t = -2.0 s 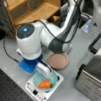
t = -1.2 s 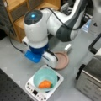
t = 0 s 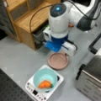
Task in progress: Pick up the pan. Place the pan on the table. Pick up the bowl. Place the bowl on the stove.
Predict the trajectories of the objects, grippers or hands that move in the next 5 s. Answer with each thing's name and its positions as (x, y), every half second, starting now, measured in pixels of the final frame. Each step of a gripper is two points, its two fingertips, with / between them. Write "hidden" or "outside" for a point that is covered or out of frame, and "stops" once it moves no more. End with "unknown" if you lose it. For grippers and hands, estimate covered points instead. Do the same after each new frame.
pink pan with white handle: (59, 59) (59, 59) (59, 59) (59, 59) (59, 59) (59, 59) (59, 59) (60, 58) (60, 58) (60, 58) (60, 55)
gripper: (55, 47)/(66, 54) (60, 45)/(70, 52) (62, 47)/(72, 53) (62, 46)/(72, 53) (63, 46)/(72, 52) (63, 46)/(73, 52) (63, 46)/(73, 52) (64, 46)/(72, 51) (67, 48)/(69, 50) (67, 48)/(69, 49) (67, 44)/(69, 46)

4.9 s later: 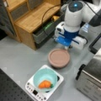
pink pan with white handle: (60, 56) (60, 53) (59, 53) (54, 50) (51, 51) (51, 51) (51, 52) (50, 52) (50, 52) (46, 51) (41, 52)
gripper: (67, 45)/(69, 46) (67, 43)/(69, 44) (66, 42)/(69, 43) (62, 40)/(65, 41) (60, 40)/(63, 41) (61, 40)/(63, 41) (60, 41)/(63, 42) (60, 41)/(63, 42) (59, 41)/(62, 42) (57, 40)/(60, 41) (52, 41)/(55, 42)

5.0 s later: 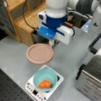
pink pan with white handle: (41, 52) (31, 56) (26, 57) (22, 60) (19, 62) (20, 64) (21, 66) (22, 68) (22, 68) stops
gripper: (52, 41)/(55, 42) (42, 44)/(45, 46) (38, 44)/(41, 46) (32, 49)/(34, 50) (29, 50)/(31, 52) (30, 53)/(32, 54) (30, 55)/(32, 56) (31, 56)/(33, 58) (31, 57)/(33, 58) (31, 57)/(33, 58) (30, 56)/(35, 60)

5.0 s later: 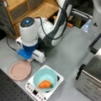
gripper: (30, 56)/(35, 60) (28, 55)/(37, 61) (27, 54)/(36, 60) (27, 53)/(36, 59) (28, 53)/(37, 59) (28, 53)/(38, 59) (28, 53)/(38, 59) (27, 51)/(38, 58) (30, 49)/(41, 55) (36, 43)/(48, 50) (44, 39)/(57, 46)

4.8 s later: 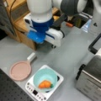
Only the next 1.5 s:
gripper: (40, 40)/(53, 46) (50, 40)/(62, 47) (54, 38)/(66, 45) (55, 36)/(67, 43)

